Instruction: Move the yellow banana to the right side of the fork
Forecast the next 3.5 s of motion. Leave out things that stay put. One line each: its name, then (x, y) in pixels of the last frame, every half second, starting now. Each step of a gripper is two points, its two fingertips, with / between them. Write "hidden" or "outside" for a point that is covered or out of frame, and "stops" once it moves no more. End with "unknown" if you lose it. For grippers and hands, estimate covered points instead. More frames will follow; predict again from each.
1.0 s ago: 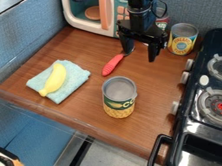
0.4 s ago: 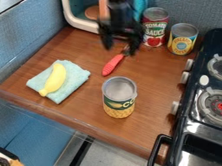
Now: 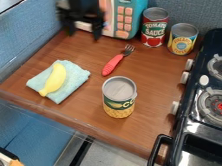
yellow banana: (54, 80) (54, 80) (52, 80) (49, 80) (54, 78) (98, 49) (119, 58) (139, 68)
black robot gripper: (71, 35)/(97, 40) (47, 58)/(70, 64) (37, 74)/(58, 79) (41, 80)/(59, 84) (49, 78)/(65, 81) (92, 48)/(109, 51) (111, 58)/(128, 62) (130, 69)/(147, 73)

